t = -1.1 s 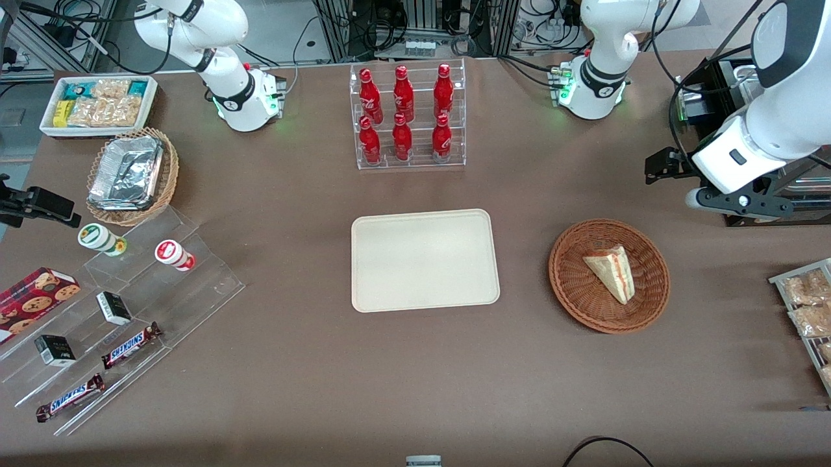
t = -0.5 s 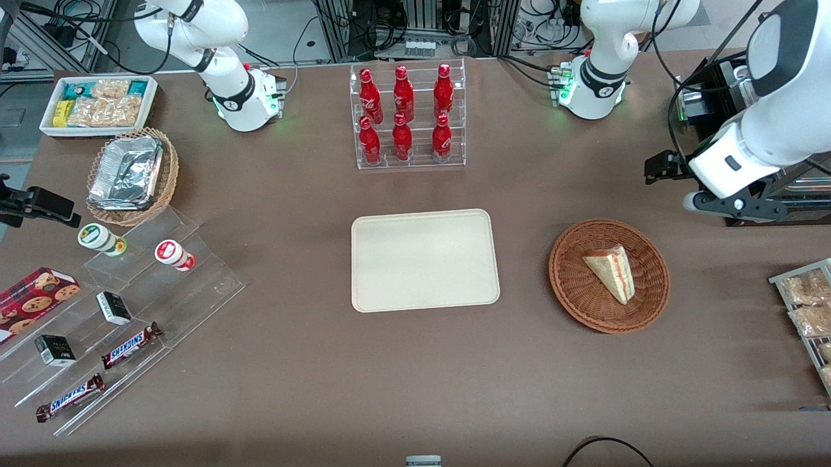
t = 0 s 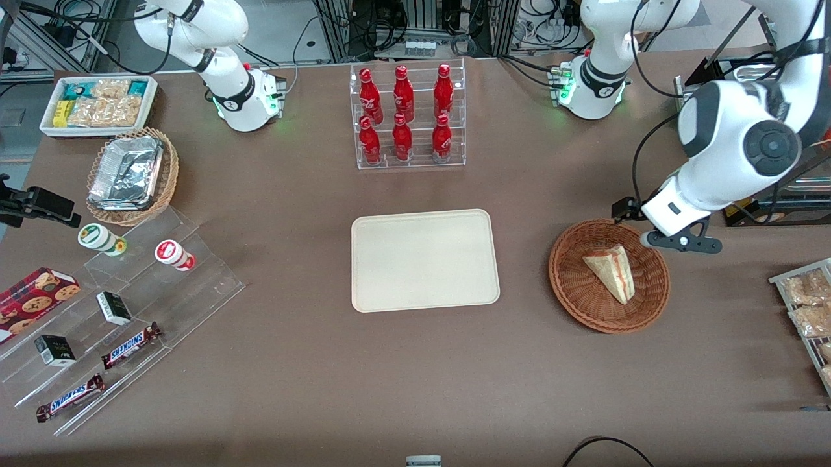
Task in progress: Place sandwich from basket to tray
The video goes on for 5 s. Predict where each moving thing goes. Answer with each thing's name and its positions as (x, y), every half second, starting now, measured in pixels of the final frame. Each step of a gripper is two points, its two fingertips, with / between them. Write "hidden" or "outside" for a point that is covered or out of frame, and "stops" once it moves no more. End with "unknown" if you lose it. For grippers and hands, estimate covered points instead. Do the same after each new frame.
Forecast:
triangular sandwich: (613, 272) (613, 272) (613, 272) (613, 272) (613, 272) (612, 273) (614, 269) (593, 264) (523, 268) (458, 270) (434, 269)
gripper: (621, 217)/(663, 222) (609, 238)/(648, 237) (611, 259)/(639, 238) (609, 265)/(634, 242) (603, 269)/(628, 247) (606, 265)/(621, 252) (614, 258)/(619, 253) (599, 247)/(604, 244) (520, 242)/(526, 240) (453, 246)/(459, 244) (428, 248)/(433, 246)

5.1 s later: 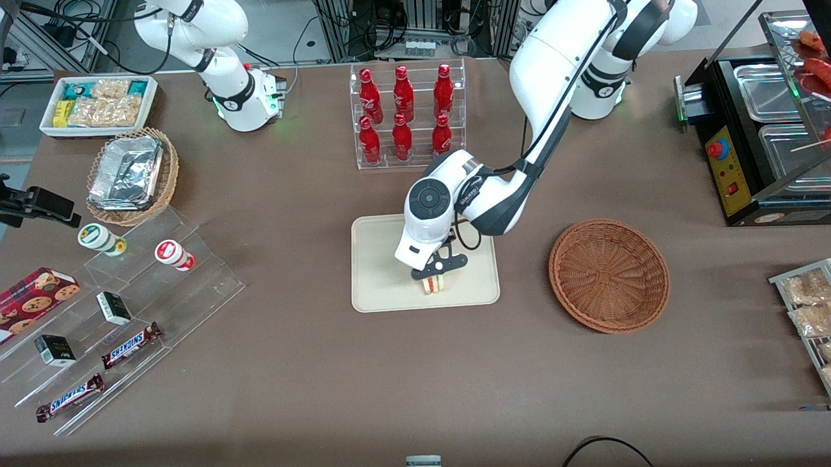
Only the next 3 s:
gripper: (427, 248)/(433, 247) (420, 248)/(436, 243) (407, 250)/(442, 240) (460, 259)/(499, 248) (526, 261)/(569, 256) (571, 242)/(618, 241) (630, 212)/(679, 216)

